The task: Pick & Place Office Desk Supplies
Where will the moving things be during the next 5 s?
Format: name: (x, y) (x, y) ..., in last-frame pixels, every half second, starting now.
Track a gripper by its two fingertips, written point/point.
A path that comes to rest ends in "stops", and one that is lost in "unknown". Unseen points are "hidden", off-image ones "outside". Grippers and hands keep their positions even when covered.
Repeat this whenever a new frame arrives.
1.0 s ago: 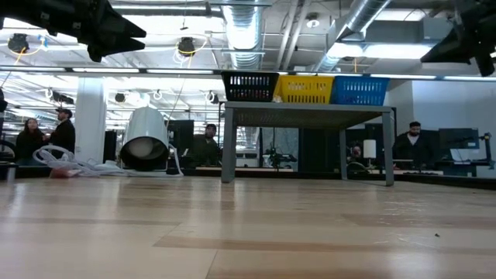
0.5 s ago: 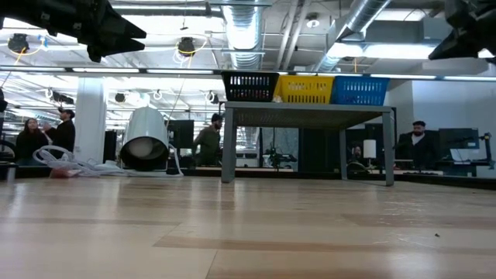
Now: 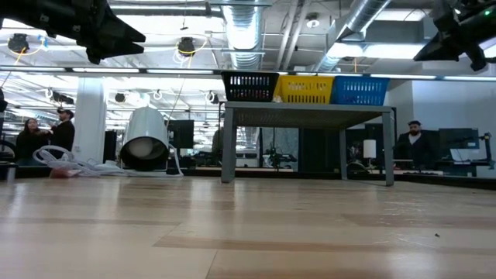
robot's left gripper: (145, 51)/(146, 42) (144, 53)/(147, 44) (144, 51)/(147, 43) (144, 51)/(147, 42) (145, 52)/(148, 43) (146, 52)/(148, 43) (146, 51)/(149, 42) (146, 52)/(149, 43) (146, 51)/(149, 42) (144, 48)/(147, 39) (130, 49)/(129, 38)
robot's right gripper: (412, 62)/(412, 62) (406, 55)/(406, 55) (404, 54)/(404, 54) (401, 51)/(401, 51) (394, 37)/(394, 37) (396, 50)/(396, 50) (389, 72)/(389, 72) (392, 77)/(392, 77) stops

